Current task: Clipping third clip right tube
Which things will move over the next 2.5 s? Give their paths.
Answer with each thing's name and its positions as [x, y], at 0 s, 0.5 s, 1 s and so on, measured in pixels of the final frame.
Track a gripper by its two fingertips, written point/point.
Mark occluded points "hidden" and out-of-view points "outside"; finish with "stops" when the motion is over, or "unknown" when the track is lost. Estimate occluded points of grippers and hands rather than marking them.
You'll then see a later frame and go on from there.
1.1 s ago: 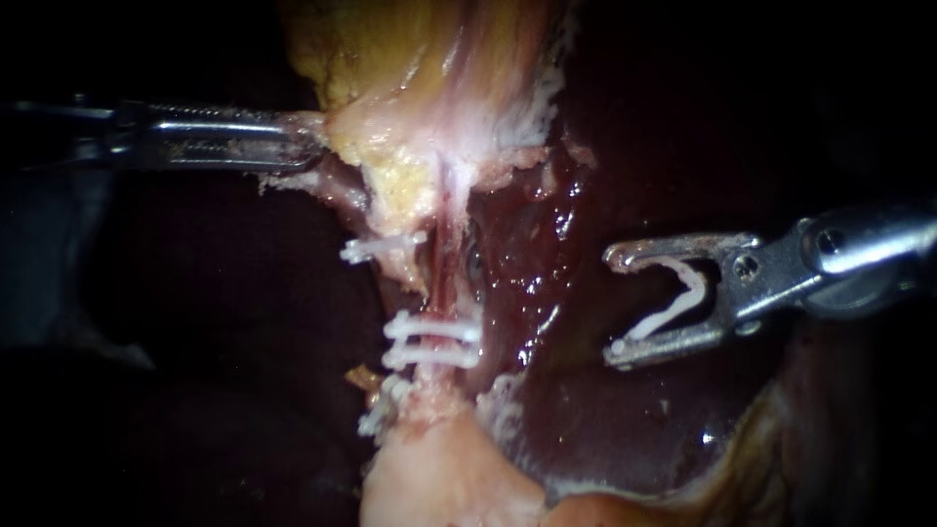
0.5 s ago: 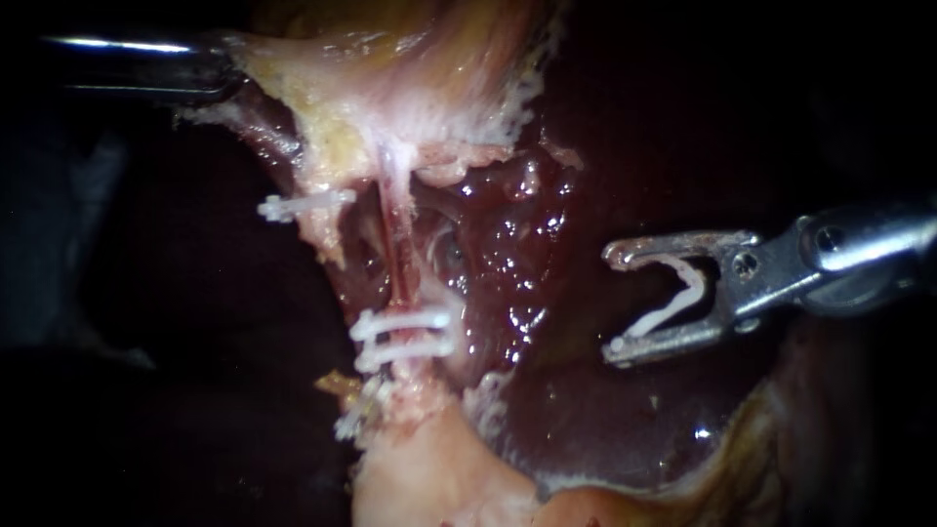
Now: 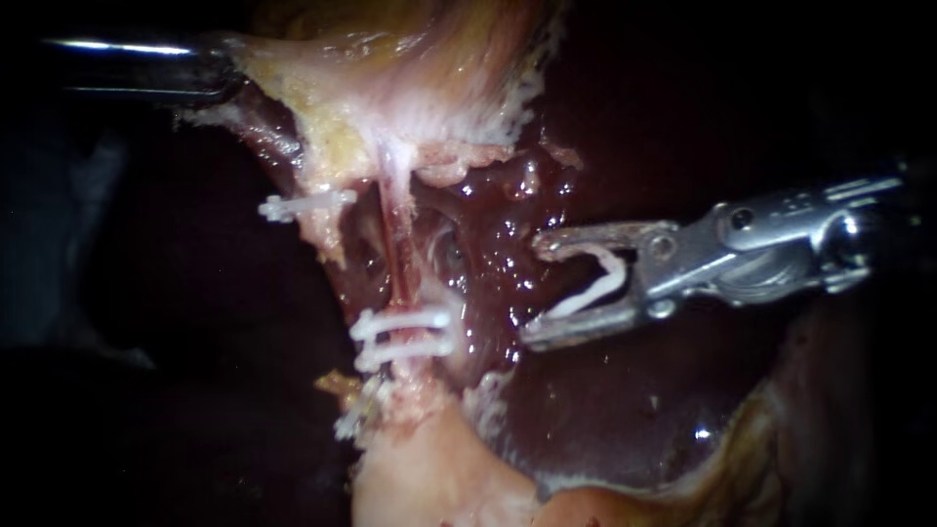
white surgical clip: [583, 285] [514, 269] [445, 252] [389, 239] [385, 236] [381, 227]
right gripper: [534, 244]/[523, 338] [464, 233]/[450, 317] [394, 221]/[377, 296] [335, 212]/[318, 279] [321, 211]/[314, 269] [318, 214]/[315, 234]

